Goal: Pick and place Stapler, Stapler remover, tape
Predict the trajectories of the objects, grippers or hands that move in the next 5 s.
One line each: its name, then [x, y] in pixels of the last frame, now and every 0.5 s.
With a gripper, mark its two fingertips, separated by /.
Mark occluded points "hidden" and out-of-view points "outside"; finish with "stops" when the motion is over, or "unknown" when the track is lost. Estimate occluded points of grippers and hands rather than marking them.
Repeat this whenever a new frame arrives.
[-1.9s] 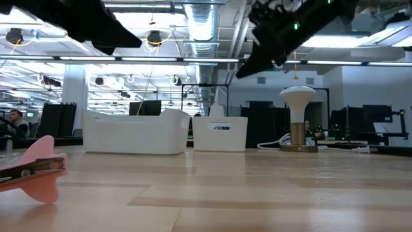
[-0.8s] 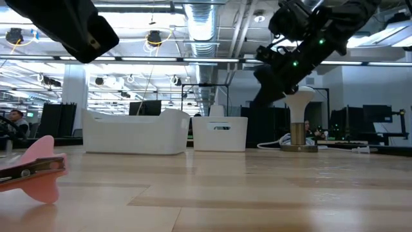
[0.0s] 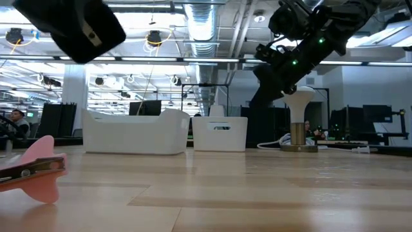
pink staple remover: [32, 170] [32, 170] [32, 170] [32, 170] [32, 170] [32, 170] [36, 171] [69, 95] [107, 74] [141, 100] hidden
robot's left gripper: [70, 28]/[53, 9] [66, 34]/[66, 33] [4, 62]/outside [76, 99]/[20, 78] [69, 142]/[10, 129] [73, 147]/[18, 132] [74, 197]/[14, 191] [69, 148]/[61, 145] [165, 29]/[164, 28] [158, 89]/[158, 89] [140, 127]/[140, 127]

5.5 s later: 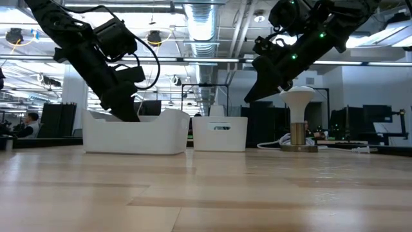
robot's left gripper: [139, 128]/[140, 128] [143, 125]/[145, 125] [159, 79]/[158, 77] [136, 4]/outside outside outside outside outside outside outside [93, 7]/[89, 2]
robot's right gripper: [244, 101]/[244, 101] [244, 100]/[244, 100] [237, 66]/[237, 66] [251, 5]/[251, 5] outside outside outside outside outside outside [336, 7]/[336, 7]

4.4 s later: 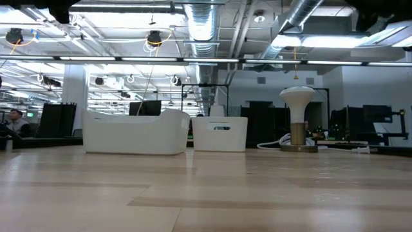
robot's left gripper: outside [91, 0]/outside [100, 28]/[97, 23] [100, 25]/[97, 20] [100, 24]/[97, 19] [100, 24]/[97, 19] [101, 22]/[97, 17] [104, 24]/[99, 19] [105, 50]/[100, 46] [105, 55]/[99, 50] [105, 54]/[100, 50]
robot's right gripper: outside [339, 1]/[339, 1] [327, 29]/[327, 30] [321, 54]/[321, 54] [334, 49]/[333, 49] [333, 51]/[333, 51] stops

